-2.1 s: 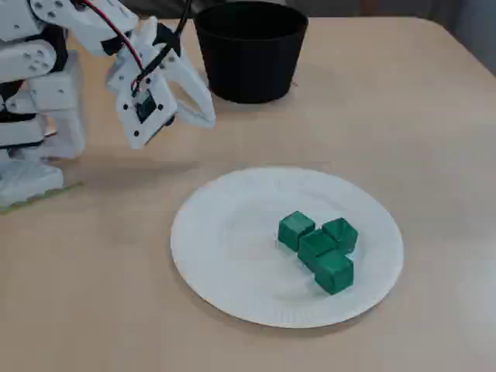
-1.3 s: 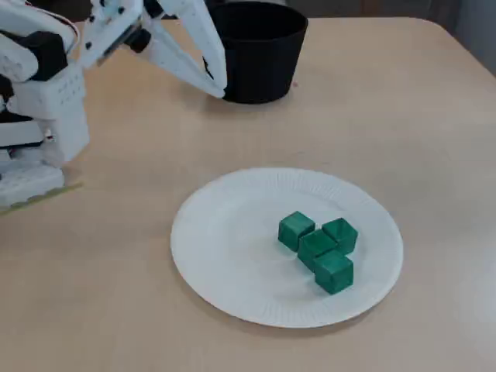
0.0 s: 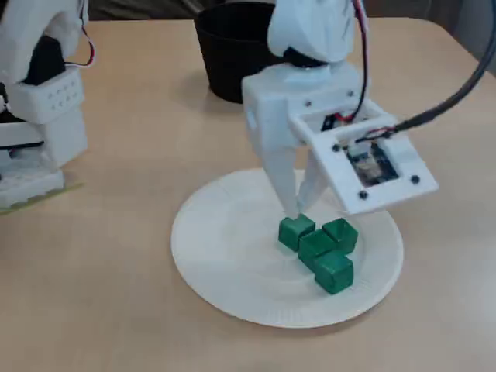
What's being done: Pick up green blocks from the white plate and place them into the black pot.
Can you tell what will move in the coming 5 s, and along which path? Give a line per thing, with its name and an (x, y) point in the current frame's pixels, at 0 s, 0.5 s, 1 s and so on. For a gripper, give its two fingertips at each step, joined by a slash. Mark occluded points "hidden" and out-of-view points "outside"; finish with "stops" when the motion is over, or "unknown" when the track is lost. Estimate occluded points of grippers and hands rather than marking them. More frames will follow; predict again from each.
green block: (334, 272) (334, 272) (334, 272) (333, 273) (338, 268) (346, 260) hidden hidden (250, 5) hidden hidden
gripper: (298, 213)/(298, 213) (314, 239)/(361, 222) (314, 258)/(364, 241) (307, 279)/(358, 262) (319, 290)/(338, 283) (392, 158)/(414, 147) outside outside (245, 19)/(260, 4) (274, 10)/(274, 10) (298, 79)/(298, 79)

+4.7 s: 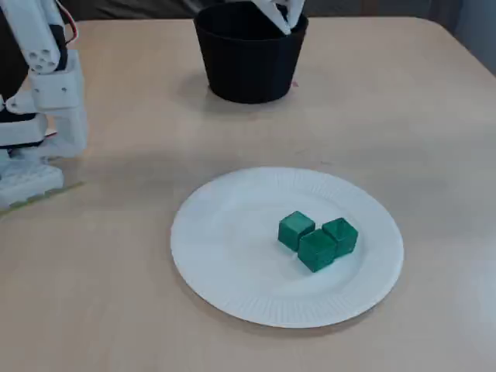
green block: (339, 237) (339, 237) (339, 237) (339, 237) (339, 237) (335, 234) (392, 171) hidden hidden (269, 9) hidden
gripper: (293, 29)/(293, 29) (299, 111)/(299, 111) (284, 154)/(303, 167) (300, 188)/(337, 213) (299, 201)/(341, 232) (312, 222)/(349, 248) (352, 222)/(369, 230) outside outside (252, 22)/(261, 16) (240, 22)/(272, 0)

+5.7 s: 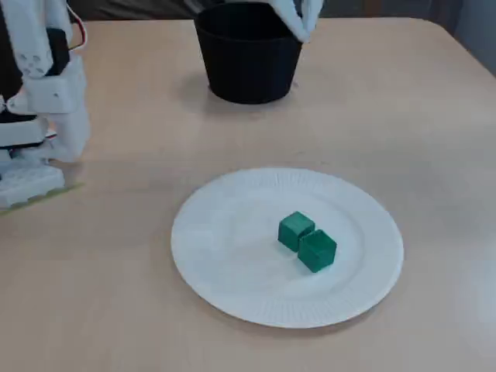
green block: (317, 250) (317, 250) (317, 250) (317, 250) (317, 250) (313, 254) (330, 239) hidden hidden hidden hidden
gripper: (308, 35)/(308, 35) (274, 184)/(274, 184) (283, 236)/(321, 224) (278, 245)/(348, 224) (290, 253)/(354, 232) (298, 266)/(317, 260) (351, 212)/(373, 206) outside outside (251, 3)/outside outside

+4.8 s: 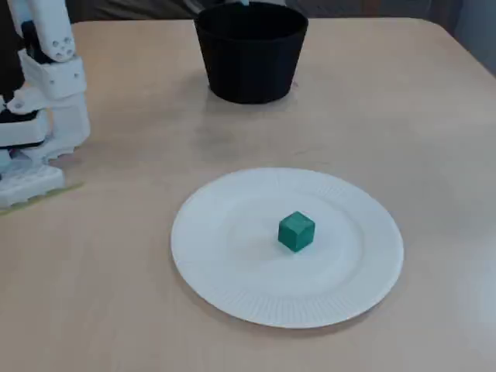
green block: (296, 231) (296, 231) (296, 231) (296, 231) (296, 231) (296, 231) (292, 226) (326, 202) hidden hidden hidden
gripper: (251, 1)/outside (285, 28)/(285, 28) (237, 126)/(244, 131) (220, 170)/(258, 208) (257, 198)/(317, 234) (249, 209)/(302, 245) (270, 229)/(286, 238) (305, 225)/(323, 232) (373, 47)/(395, 38) outside outside

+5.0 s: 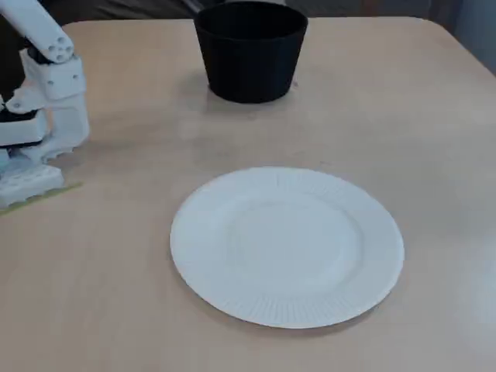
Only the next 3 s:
gripper: outside (257, 7)/outside outside (217, 31)/(217, 31) (202, 102)/(202, 102) (199, 131)/(199, 131) (199, 130)/(199, 130)

